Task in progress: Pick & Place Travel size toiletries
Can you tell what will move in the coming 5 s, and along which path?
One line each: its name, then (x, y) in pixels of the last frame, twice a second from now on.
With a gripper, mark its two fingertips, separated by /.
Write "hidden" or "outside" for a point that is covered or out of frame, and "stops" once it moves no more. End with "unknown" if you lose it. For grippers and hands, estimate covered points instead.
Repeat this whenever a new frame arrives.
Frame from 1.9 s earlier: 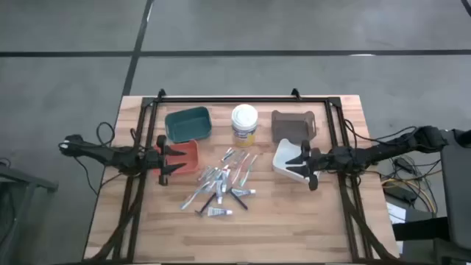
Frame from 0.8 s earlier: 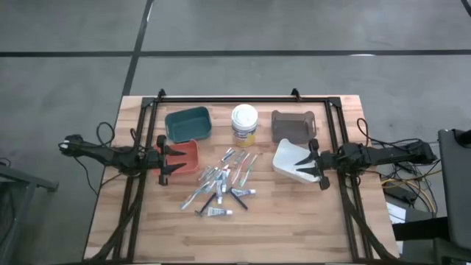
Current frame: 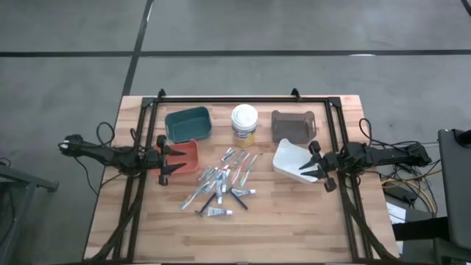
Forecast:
robot's left gripper: (185, 154)/(186, 164) (185, 154)/(186, 164) (185, 154)/(186, 164) (185, 155)/(186, 164) (185, 154)/(186, 163) (186, 161)/(185, 170) (186, 169)/(183, 178) (188, 172)/(185, 180) (189, 171)/(188, 179) (191, 174)/(190, 182) (196, 186)/(194, 194)

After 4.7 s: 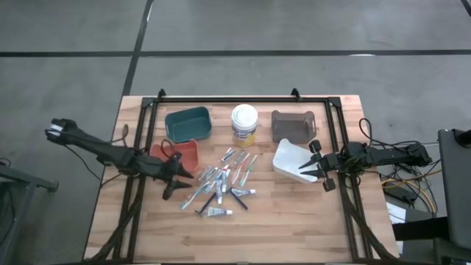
robot's left gripper: (193, 178)/(192, 186) (197, 190)/(196, 198) (194, 197)/(194, 204) (193, 196)/(193, 203) (194, 199)/(193, 201) (195, 200)/(194, 203) (195, 196)/(192, 205) (195, 194)/(193, 205) (193, 195)/(192, 202) (190, 196)/(190, 199) (192, 199)/(192, 200)

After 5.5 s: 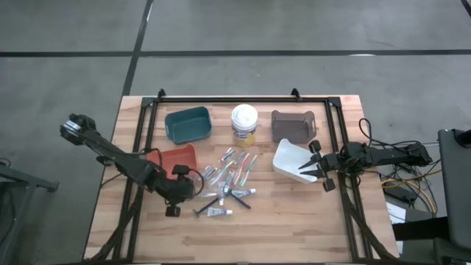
wrapped toothbrush: (197, 196) (194, 194) (194, 194) (198, 171) (200, 147) (193, 122) (191, 119) (190, 122) (189, 124) (188, 127) (188, 128)
robot's left gripper: (192, 196)/(192, 197) (191, 193)/(191, 194) (192, 195)/(192, 196) (198, 175)/(197, 176) (198, 144)/(198, 144) (187, 120)/(188, 121) (189, 121)/(189, 122) (186, 118)/(188, 121) (184, 114)/(188, 120) (194, 118)/(197, 124) (207, 131)/(208, 138)

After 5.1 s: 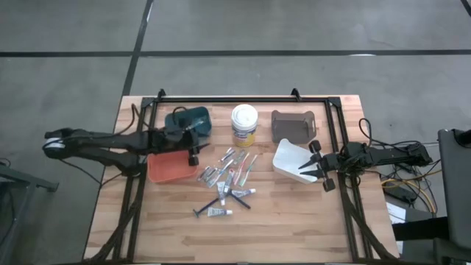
wrapped toothbrush: (220, 174) (220, 174) (220, 174) (220, 174) (220, 174) (220, 173) (220, 172) (220, 170) (221, 169) (219, 166) (210, 154)
robot's left gripper: (208, 134)/(209, 141) (215, 151)/(216, 159) (225, 163)/(226, 170) (224, 164)/(226, 170) (223, 170)/(226, 175) (224, 174)/(224, 175) (224, 172)/(225, 173) (224, 169)/(225, 170) (224, 168)/(224, 169) (221, 165)/(222, 166) (209, 152)/(210, 153)

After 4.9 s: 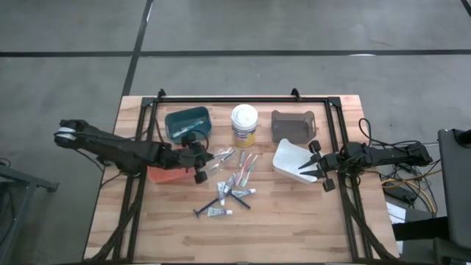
wrapped toothbrush: (212, 157) (200, 141) (188, 121) (188, 120) (188, 123) (187, 125) (189, 126) stops
robot's left gripper: (212, 154)/(213, 155) (201, 138)/(201, 139) (189, 117)/(190, 118) (190, 116)/(191, 117) (188, 121)/(189, 121) (187, 122)/(189, 123) (188, 116)/(191, 119) (202, 123)/(204, 127) (211, 140)/(213, 144) (220, 158)/(221, 163) (224, 164)/(225, 168)

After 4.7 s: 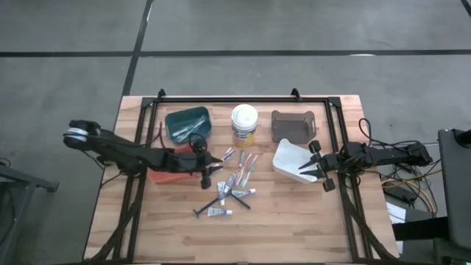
robot's left gripper: (223, 160)/(223, 165) (225, 165)/(226, 170) (220, 158)/(222, 163) (218, 160)/(220, 164) (219, 167)/(220, 172) (219, 168)/(219, 173) (222, 164)/(223, 168) (219, 163)/(221, 170) (214, 162)/(216, 170) (215, 171)/(216, 176) (217, 172)/(217, 174)

